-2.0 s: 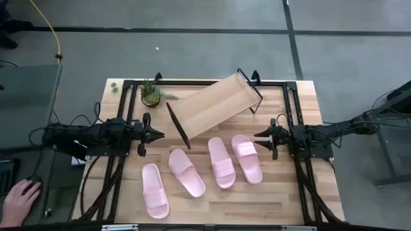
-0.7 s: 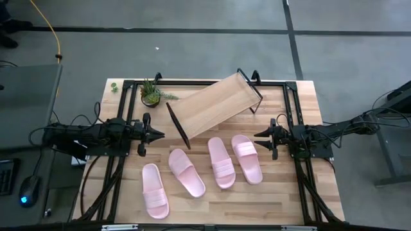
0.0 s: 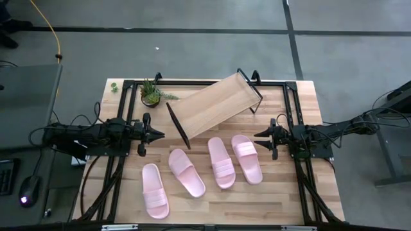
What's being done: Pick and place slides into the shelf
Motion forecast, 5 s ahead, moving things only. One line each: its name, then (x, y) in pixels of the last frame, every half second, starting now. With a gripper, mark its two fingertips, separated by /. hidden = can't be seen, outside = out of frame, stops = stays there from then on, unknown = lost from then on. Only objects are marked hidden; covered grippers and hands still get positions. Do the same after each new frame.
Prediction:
robot's left gripper: (164, 135)/(164, 136) (164, 135)/(164, 136) (164, 135)/(164, 136) (164, 135)/(164, 136) (164, 135)/(164, 136) (164, 133)/(164, 134) (155, 118)/(154, 127) (152, 114)/(151, 122) stops
robot's right gripper: (254, 141)/(254, 136) (254, 141)/(254, 136) (254, 141)/(254, 136) (254, 141)/(253, 136) (254, 141)/(253, 136) (253, 138)/(254, 132) (254, 135)/(254, 129) (260, 130)/(261, 123) (261, 126)/(262, 118) (251, 132)/(253, 121) (248, 142)/(251, 132)

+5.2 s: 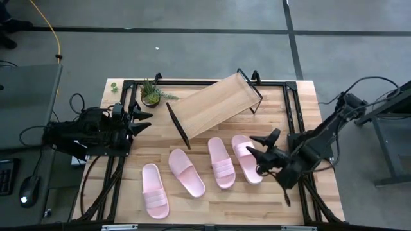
robot's right gripper: (246, 147)/(249, 138) (247, 157)/(249, 148) (250, 162)/(251, 153) (250, 159)/(251, 151) (251, 157)/(252, 148) (245, 154)/(247, 146) (244, 152)/(246, 145) (245, 149)/(245, 148) (245, 149)/(245, 149) (248, 146)/(248, 146) (251, 144)/(251, 144)

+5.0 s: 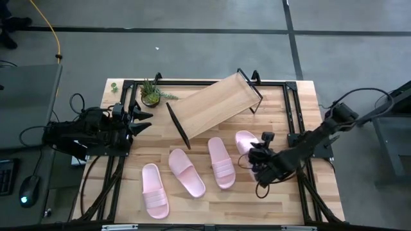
pink slide sandal: (250, 157) (253, 145) (254, 132) (254, 119) (250, 107) (244, 98) (241, 92) stops
robot's left gripper: (153, 116)/(152, 123) (153, 116)/(152, 123) (153, 115)/(152, 123) (153, 113)/(152, 120) (153, 111)/(152, 118) (150, 105)/(151, 113) stops
robot's right gripper: (251, 144)/(251, 144) (252, 133)/(252, 133) (254, 122)/(254, 122) (250, 107)/(250, 107) (246, 95)/(246, 95) (238, 85)/(238, 85) (236, 81)/(236, 81) (237, 79)/(237, 79) (237, 78)/(237, 78) (238, 78)/(238, 77) (239, 78)/(239, 74)

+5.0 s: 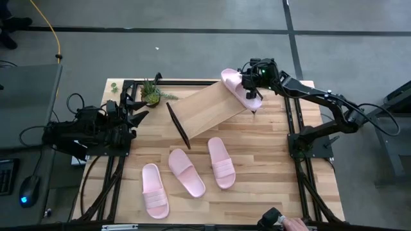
robot's left gripper: (148, 103)/(149, 111) (148, 103)/(149, 111) (148, 103)/(149, 111) (148, 103)/(149, 111) (148, 103)/(149, 111) (148, 103)/(149, 111) (148, 103)/(149, 111) (151, 111)/(150, 119) (156, 123)/(153, 130) (167, 129)/(164, 136) (186, 150)/(182, 158)
robot's right gripper: (239, 78)/(239, 74) (239, 80)/(240, 73) (240, 81)/(241, 74) (240, 82)/(241, 75) (242, 83)/(244, 76) (240, 91)/(241, 84) (235, 105)/(235, 97) (229, 120)/(228, 112) (228, 134)/(227, 126) stops

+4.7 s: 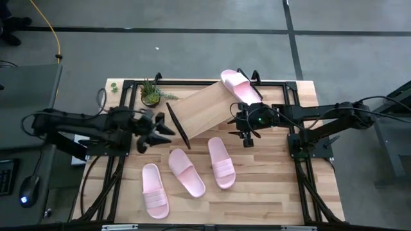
robot's left gripper: (175, 135)/(172, 141) (187, 155)/(183, 164) (180, 151)/(179, 161) (183, 160)/(183, 170) (187, 168)/(188, 178) (184, 171)/(186, 179) (183, 172)/(185, 180) (181, 171)/(183, 178) (182, 166)/(184, 173) (178, 160)/(180, 167) (179, 161)/(180, 165)

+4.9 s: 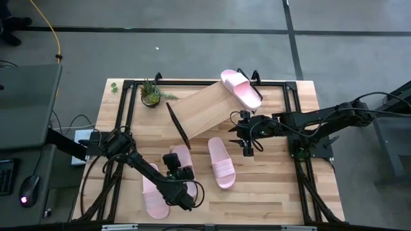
pink slide sandal: (185, 171) (185, 172) (186, 174) (188, 175) (189, 170) (191, 165) (194, 160) (197, 156) (198, 154) (199, 154) (201, 152)
robot's left gripper: (179, 161)/(180, 165) (179, 163)/(179, 163) (181, 165)/(181, 165) (185, 164)/(185, 164) (186, 157)/(186, 157) (188, 147)/(189, 147) (195, 142)/(195, 142) (195, 141)/(195, 142) (195, 141)/(195, 141) (196, 141)/(196, 141) (199, 142)/(199, 142)
robot's right gripper: (229, 141)/(228, 132) (229, 141)/(228, 132) (229, 141)/(228, 132) (229, 139)/(229, 131) (231, 138)/(231, 129) (229, 143)/(229, 134) (217, 147)/(218, 138) (215, 150)/(216, 141) (212, 155)/(213, 146) (206, 156)/(207, 147) (202, 149)/(203, 140)

